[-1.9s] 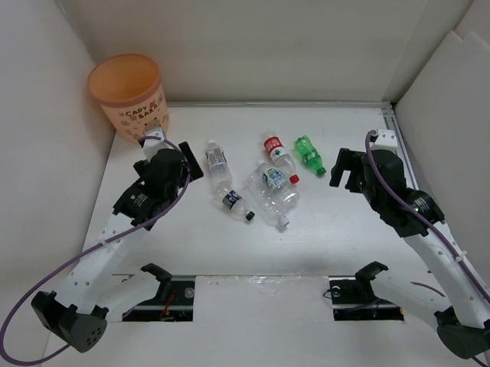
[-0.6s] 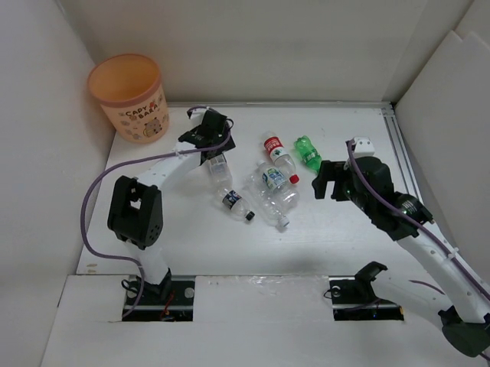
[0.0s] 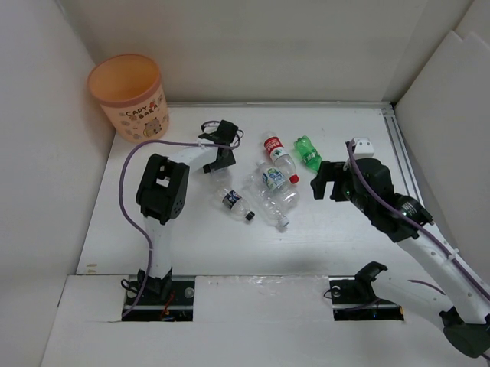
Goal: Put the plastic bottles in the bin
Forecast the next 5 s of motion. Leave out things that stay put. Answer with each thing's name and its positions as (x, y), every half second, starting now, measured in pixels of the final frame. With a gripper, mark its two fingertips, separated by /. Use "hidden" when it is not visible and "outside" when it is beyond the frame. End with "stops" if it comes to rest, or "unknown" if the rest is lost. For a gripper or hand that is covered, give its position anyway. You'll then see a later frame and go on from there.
clear bottle with blue and white label: (217, 163) (178, 91) (144, 44) hidden hidden hidden hidden hidden hidden hidden hidden
bottle with red label and red cap: (279, 156) (279, 156) (279, 156) (279, 156) (279, 156) (279, 156) (279, 156) (280, 154) (281, 150) (285, 120) (269, 126)
robot's left gripper: (212, 170)/(225, 166) (217, 105)/(230, 99) (126, 35)/(137, 21) (90, 31)/(99, 17) (102, 64)/(119, 41) (97, 18)/outside (169, 124)/(189, 112) (171, 139)/(194, 133) (186, 153)/(207, 144) (238, 129)/(256, 127) (260, 122)/(274, 124)
robot's right gripper: (312, 181)/(340, 179) (312, 182)/(340, 179) (298, 184)/(324, 181) (292, 185)/(318, 181) (289, 189)/(314, 185) (276, 181)/(302, 177) (279, 156)/(301, 152) (275, 164)/(293, 161) (278, 159)/(288, 158) (284, 123)/(293, 121) (261, 142)/(267, 138)

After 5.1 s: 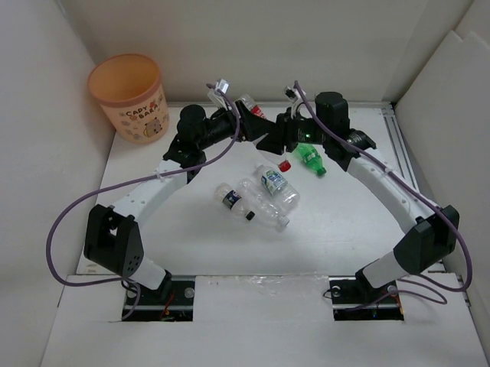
bottle with red label and red cap: (263, 131) (258, 110) (143, 45) (103, 63) (139, 93) hidden hidden hidden hidden hidden hidden
green bottle: (309, 154) (309, 154) (309, 154) (309, 154) (309, 154) (309, 154) (310, 155) (310, 155) (300, 137) (292, 136) (284, 135)
robot's left gripper: (260, 122)/(274, 123) (257, 95)/(265, 95) (126, 32)/(133, 24) (81, 56)/(89, 42) (90, 56)/(107, 34) (168, 71)/(193, 62) (191, 106)/(214, 99) (193, 106)/(215, 100) (259, 124)/(277, 128) (277, 117)/(291, 126) (291, 120)/(298, 125)
robot's right gripper: (257, 145)/(263, 140) (258, 147)/(272, 139) (275, 150)/(293, 145) (272, 161)/(290, 156) (293, 159)/(317, 159) (303, 165)/(326, 165) (304, 161)/(325, 160) (306, 165)/(322, 163) (294, 144)/(305, 141) (286, 145)/(292, 140) (278, 146)/(282, 140)

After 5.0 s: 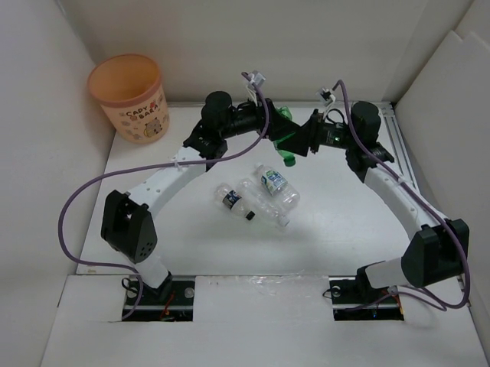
green bottle: (284, 135) (201, 53) (109, 57) hidden hidden hidden hidden hidden hidden hidden hidden
wide clear bottle with blue-green label: (277, 187) (277, 187) (277, 187) (277, 187) (279, 185) (284, 179) (293, 159) (300, 130) (288, 127) (241, 90) (133, 50)
robot's left gripper: (291, 119)/(299, 125) (192, 39)/(206, 33) (89, 52)/(98, 37) (89, 60)/(106, 38) (187, 53)/(213, 48) (217, 110)/(240, 108) (227, 129)/(247, 127) (278, 133)/(297, 138) (296, 126)/(304, 129) (235, 61)/(247, 57) (106, 53)/(115, 40)
robot's right gripper: (278, 145)/(282, 139) (292, 154)/(301, 151) (281, 171)/(292, 166) (271, 186)/(290, 179) (270, 192)/(292, 185) (280, 197)/(299, 193) (285, 188)/(303, 186) (289, 164)/(302, 158) (286, 168)/(297, 160) (297, 165)/(315, 158) (294, 176)/(312, 169)

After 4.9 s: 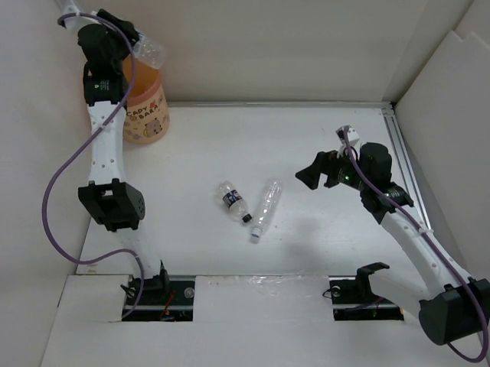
wide clear bottle with blue-green label: (132, 43) (134, 71) (135, 90) stops
clear unlabelled bottle: (266, 208) (266, 208) (267, 208) (271, 207) (289, 195) (306, 169) (305, 164) (289, 129) (116, 38) (125, 80) (126, 81)
robot's left gripper: (120, 37)/(131, 25) (101, 75)/(116, 51) (112, 78)/(133, 55) (197, 131)/(223, 120) (234, 159)/(262, 156) (271, 164)/(292, 172) (305, 169)/(316, 181) (301, 142)/(307, 146) (131, 48)/(140, 39) (104, 80)/(120, 58) (111, 81)/(130, 59)
robot's right gripper: (296, 174)/(314, 167) (286, 181)/(305, 173) (271, 197)/(296, 197) (262, 192)/(285, 197) (283, 188)/(295, 192) (295, 151)/(305, 150) (293, 148)/(299, 143) (308, 133)/(319, 128) (309, 147)/(323, 145) (291, 159)/(309, 157) (235, 187)/(254, 178)

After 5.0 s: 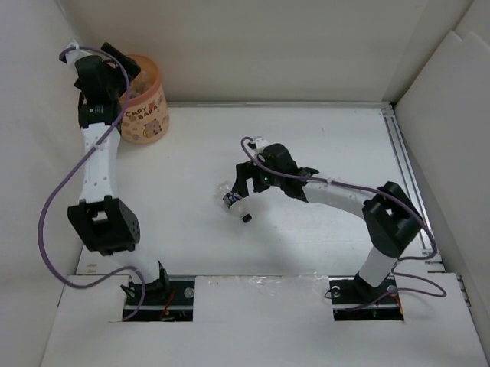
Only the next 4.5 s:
small bottle with dark label and black cap: (234, 202) (234, 202) (243, 200) (265, 161) (247, 140) (192, 74) (128, 72) (135, 84) stops
robot's left gripper: (115, 84)/(134, 62) (141, 128)/(160, 109) (176, 149)/(196, 135) (238, 151)/(256, 149) (266, 146)/(274, 147) (208, 69)/(220, 61) (106, 71)/(115, 55) (99, 76)/(116, 51) (134, 136)/(161, 116) (132, 183)/(162, 173)
robot's right gripper: (233, 189)/(252, 180) (225, 209)/(244, 199) (238, 206)/(248, 202) (258, 166)/(265, 163) (257, 166)/(263, 161) (269, 169)/(282, 166) (264, 182)/(277, 178) (270, 170)/(292, 165) (314, 154)/(346, 153) (352, 175)/(385, 175)

